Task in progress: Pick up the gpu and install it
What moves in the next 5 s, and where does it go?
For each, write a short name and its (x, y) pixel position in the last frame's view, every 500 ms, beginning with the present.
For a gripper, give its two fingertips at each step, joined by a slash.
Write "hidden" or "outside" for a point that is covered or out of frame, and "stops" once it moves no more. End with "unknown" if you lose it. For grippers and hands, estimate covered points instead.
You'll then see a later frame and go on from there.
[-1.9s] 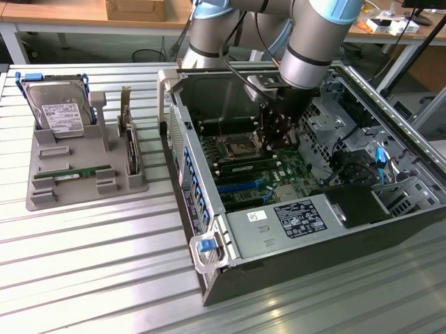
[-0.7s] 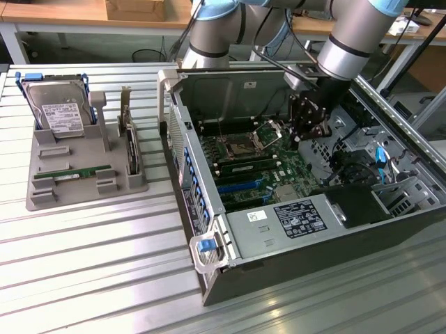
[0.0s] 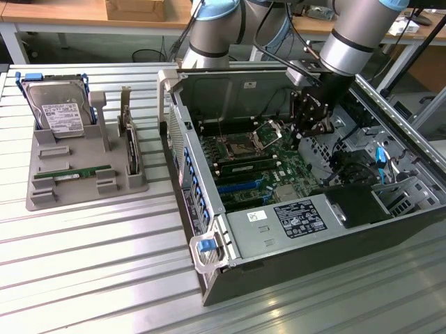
gripper: (293, 143)/(293, 143) (289, 145)/(289, 145) (280, 151)/(280, 151) (278, 155)/(278, 155) (277, 158)/(277, 158) (277, 156)/(277, 156) (273, 154)/(273, 154) (261, 155)/(261, 155) (244, 158)/(244, 158) (232, 161)/(232, 161) (230, 164)/(231, 164)

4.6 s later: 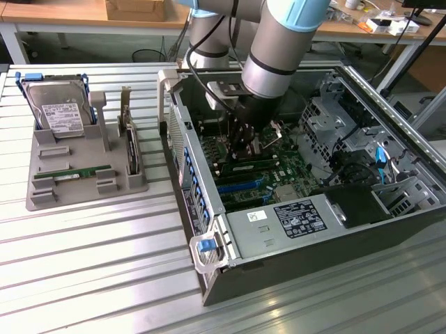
gripper: (231, 162)/(231, 162) (230, 165)/(230, 165) (230, 166)/(230, 166) (239, 160)/(239, 160) (253, 157)/(254, 157) (264, 155)/(264, 155) (275, 153)/(275, 153) (286, 151)/(287, 152) (293, 150)/(293, 150) (300, 138)/(301, 138) (303, 134)/(303, 134)

